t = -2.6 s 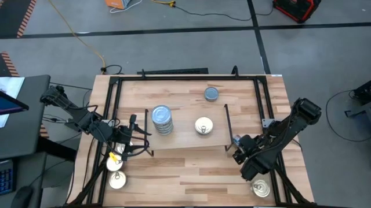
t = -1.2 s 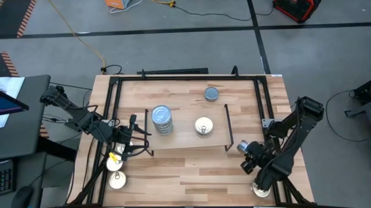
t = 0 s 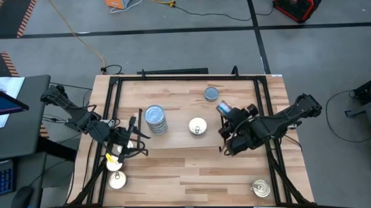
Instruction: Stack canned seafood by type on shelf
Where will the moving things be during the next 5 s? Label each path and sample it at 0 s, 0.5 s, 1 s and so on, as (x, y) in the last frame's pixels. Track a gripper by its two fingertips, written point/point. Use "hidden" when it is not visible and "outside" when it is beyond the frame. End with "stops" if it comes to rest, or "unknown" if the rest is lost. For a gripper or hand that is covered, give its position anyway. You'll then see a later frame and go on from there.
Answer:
blue-label pull-tab can: (224, 109) (203, 125) (196, 121) (197, 122) stops
robot's left gripper: (150, 140)/(147, 150) (139, 161)/(132, 171) (143, 145)/(139, 156) (143, 144)/(140, 155) (144, 143)/(141, 154) (144, 142)/(141, 153) (147, 144)/(144, 155) stops
robot's right gripper: (224, 115)/(232, 110) (202, 132)/(204, 123) (199, 123)/(201, 115) (202, 130)/(204, 120) (203, 130)/(204, 118) (205, 137)/(207, 124) (233, 175)/(238, 164) (255, 189)/(261, 179) (254, 187)/(259, 178) (247, 176)/(253, 167) (238, 178)/(244, 168)

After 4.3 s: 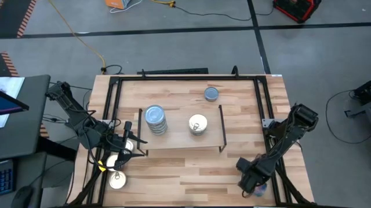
purple and blue pull-tab can: (259, 188) (259, 188) (259, 188) (259, 188) (259, 188) hidden hidden hidden hidden hidden (198, 135)
robot's right gripper: (249, 180)/(254, 171) (245, 169)/(251, 160) (239, 187)/(244, 177) (243, 190)/(248, 179) (245, 189)/(250, 178) (251, 196)/(259, 183) (256, 198)/(263, 183) (260, 194)/(263, 180) (258, 187)/(260, 179) (214, 177)/(214, 168) (198, 134)/(199, 125)

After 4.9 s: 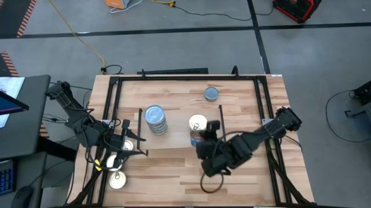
purple and blue pull-tab can: (199, 138) (197, 121) (197, 117) (196, 118) (197, 118) (195, 118) (196, 119) (196, 120) stops
robot's left gripper: (145, 142)/(143, 153) (140, 145)/(137, 156) (141, 145)/(137, 156) (141, 145)/(137, 156) (141, 145)/(137, 156) (141, 145)/(137, 156) (141, 145)/(137, 156) (141, 145)/(137, 156) (141, 145)/(137, 156) (141, 145)/(137, 156) (138, 155)/(133, 165)
robot's right gripper: (199, 139)/(200, 131) (197, 120)/(198, 112) (197, 120)/(199, 111) (197, 128)/(199, 115) (198, 128)/(199, 115) (198, 120)/(198, 112) (199, 121)/(199, 112) (199, 126)/(198, 114) (201, 128)/(201, 113) (202, 130)/(205, 113) (213, 138)/(219, 123)

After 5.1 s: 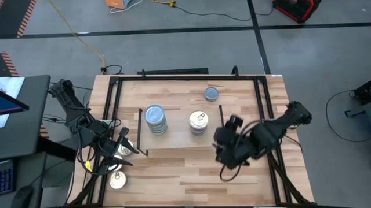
robot's left gripper: (138, 155)/(132, 165) (136, 160)/(130, 170) (136, 169)/(129, 178) (139, 167)/(133, 177) (124, 175)/(122, 183) (114, 165)/(114, 174) (118, 144)/(119, 152) (119, 138)/(122, 145) (126, 156)/(126, 164) (124, 161)/(123, 170) (121, 168)/(120, 176)
robot's right gripper: (213, 144)/(218, 129) (196, 176)/(197, 160) (185, 170)/(187, 155) (184, 166)/(185, 152) (191, 157)/(191, 139) stops

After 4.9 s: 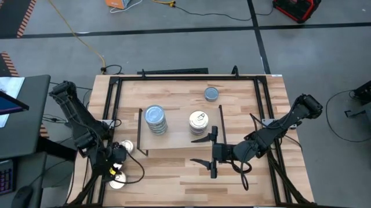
purple and blue pull-tab can: (118, 180) (118, 180) (118, 180) (158, 168) (164, 163) (164, 163) (164, 163) (165, 162) (164, 165) stops
robot's left gripper: (122, 166)/(121, 174) (119, 177)/(118, 186) (123, 181)/(120, 190) (161, 170)/(158, 179) (159, 171)/(156, 180) (159, 171)/(155, 179) (163, 169)/(159, 175) (163, 166)/(161, 169) (160, 170)/(160, 170) (157, 173)/(157, 173) (155, 173)/(153, 178)
robot's right gripper: (191, 159)/(191, 141) (191, 159)/(191, 141) (191, 159)/(192, 141) (191, 159)/(192, 142) (182, 170)/(183, 154) (177, 180)/(180, 165) (176, 177)/(180, 163) (177, 177)/(180, 163) (176, 181)/(179, 167) (173, 174)/(177, 161) (176, 178)/(180, 165)

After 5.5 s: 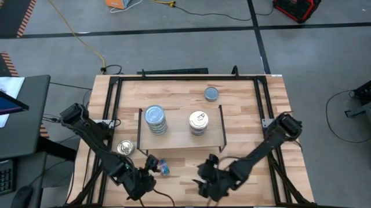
purple and blue pull-tab can: (163, 168) hidden hidden hidden hidden hidden hidden (190, 134) (192, 117) (194, 109) (198, 114)
robot's left gripper: (161, 172)/(155, 182) (169, 167)/(162, 177) (174, 174)/(165, 182) (169, 170)/(160, 177) (169, 166)/(158, 174) (163, 163)/(157, 167) (175, 168)/(170, 175) (193, 124)/(193, 131) (192, 96)/(191, 101) (194, 112)/(191, 116) (203, 122)/(202, 128)
robot's right gripper: (192, 179)/(197, 166) (202, 181)/(206, 167) (206, 180)/(211, 167) (208, 184)/(213, 171) (205, 182)/(210, 169) (205, 182)/(210, 169) (217, 181)/(222, 167) (213, 170)/(218, 157) (217, 159)/(223, 147) (217, 154)/(223, 141) (217, 156)/(222, 143)

